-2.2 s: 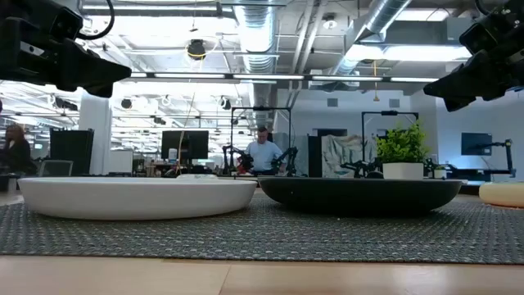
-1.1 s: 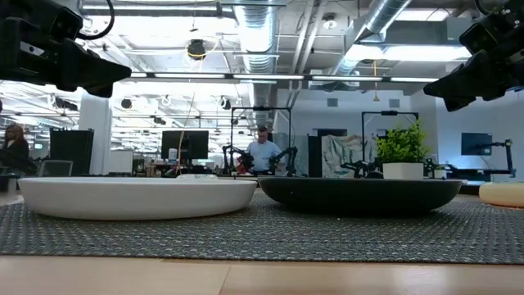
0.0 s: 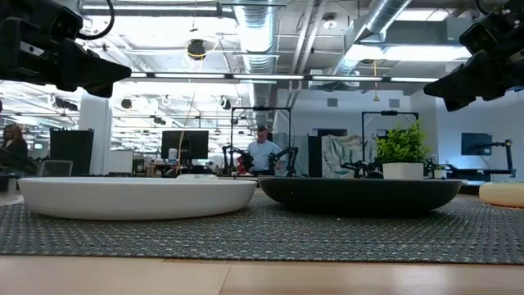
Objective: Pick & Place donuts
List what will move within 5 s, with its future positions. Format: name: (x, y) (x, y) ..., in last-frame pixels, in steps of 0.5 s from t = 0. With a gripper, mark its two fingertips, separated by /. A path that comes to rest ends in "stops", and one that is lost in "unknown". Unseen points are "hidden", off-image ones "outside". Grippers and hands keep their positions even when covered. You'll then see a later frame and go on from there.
robot's left gripper: (130, 75)/(130, 75) (130, 75)/(130, 75) (123, 77)/(123, 77) (147, 59)/(147, 59) (183, 26)/(183, 26) (121, 6)/(121, 6) outside outside outside outside outside

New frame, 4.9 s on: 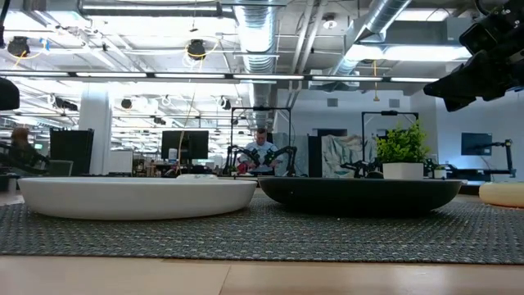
blue-frosted donut: hidden hidden (178, 111) (187, 162) (183, 162) (179, 164) (171, 176) (168, 181) stops
robot's left gripper: outside outside (174, 108)/(168, 107) (194, 168)/(191, 168) (190, 168)/(186, 169) (187, 169)/(183, 169) (179, 177)/(172, 178) (192, 157)/(184, 156) (255, 82)/(261, 73) (301, 39)/(301, 38) (302, 36)/(302, 35)

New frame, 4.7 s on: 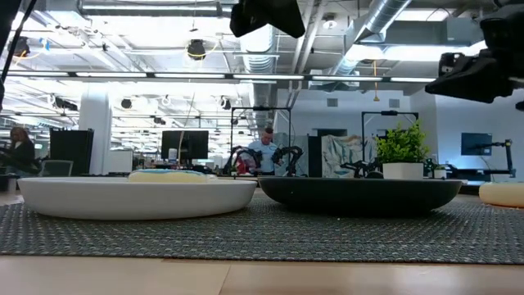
robot's left gripper: (301, 36)/(302, 35) (302, 36)/(302, 36) (282, 82)/(282, 82) (192, 71)/(192, 71) (129, 62)/(129, 62) (120, 60)/(120, 60) (109, 58)/(109, 58) (100, 68)/(100, 68) stops
robot's right gripper: (427, 92)/(427, 92) (426, 89)/(426, 89) (421, 69)/(421, 69) (383, 58)/(383, 58) (367, 99)/(367, 99) (340, 129)/(355, 132) (349, 161)/(378, 163) (355, 181)/(383, 183) (358, 190)/(385, 192) (360, 191)/(384, 193) (357, 186)/(378, 187)

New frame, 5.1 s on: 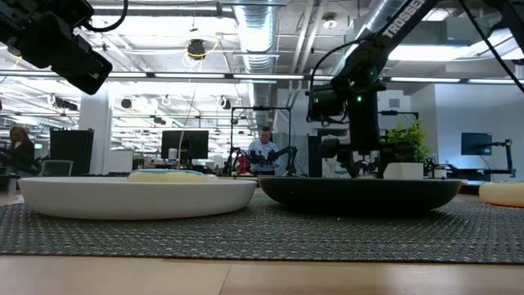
small white donut: hidden hidden (334, 137) (300, 164) (281, 166) (289, 170) hidden hidden hidden hidden hidden
robot's left gripper: (102, 69)/(102, 69) (103, 70)/(103, 70) (108, 74)/(108, 74) (104, 81)/(104, 81) (105, 80)/(105, 80) (105, 79)/(105, 79) (105, 79)/(105, 79) (115, 60)/(115, 60) (136, 45)/(136, 45) (194, 40)/(194, 40) (215, 41)/(215, 41)
robot's right gripper: (355, 180)/(376, 180) (327, 133)/(341, 132) (328, 122)/(323, 124) (295, 176)/(294, 174) (276, 175)/(282, 176) (287, 182)/(293, 182) (296, 186)/(302, 184) (304, 118)/(315, 130) (384, 89)/(383, 90) (419, 91)/(418, 91) (407, 94)/(407, 95)

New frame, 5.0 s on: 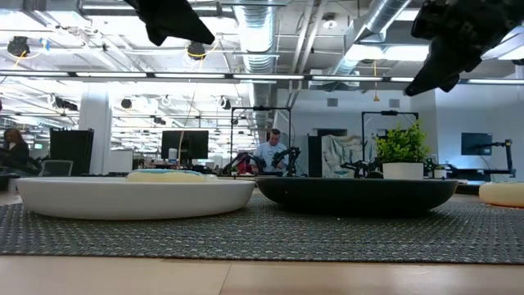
robot's left gripper: (215, 41)/(215, 41) (214, 44)/(214, 43) (136, 120)/(152, 120) (124, 129)/(146, 128) (110, 158)/(132, 162) (111, 172)/(132, 177) (105, 182)/(127, 187) (100, 181)/(122, 187) (93, 188)/(116, 194) (94, 189)/(117, 194) (100, 185)/(117, 189)

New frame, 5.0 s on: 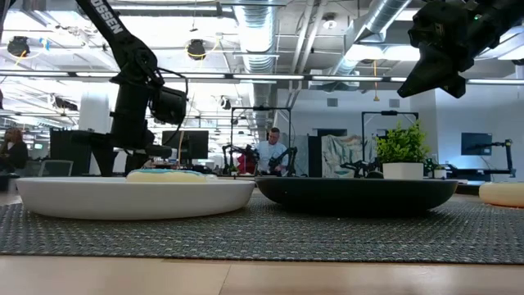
small brown donut with white icing: hidden (137, 148) (210, 101) (250, 125) (291, 149) (311, 167) hidden hidden hidden hidden hidden
robot's left gripper: (100, 185)/(117, 189) (125, 154)/(142, 154) (226, 90)/(238, 80) (314, 102)/(326, 91) (325, 164)/(337, 162) (319, 170)/(331, 169) (314, 170)/(333, 170) (327, 118)/(347, 109) (297, 87)/(297, 86) (218, 69)/(218, 69) (150, 56)/(150, 56)
robot's right gripper: (400, 96)/(400, 96) (400, 96)/(400, 96) (401, 96)/(401, 96) (404, 94)/(404, 94) (414, 101)/(414, 102) (414, 102)/(414, 102) (414, 102)/(414, 102) (414, 102)/(414, 102) (414, 102)/(414, 102) (394, 98)/(394, 98) (345, 131)/(352, 133)

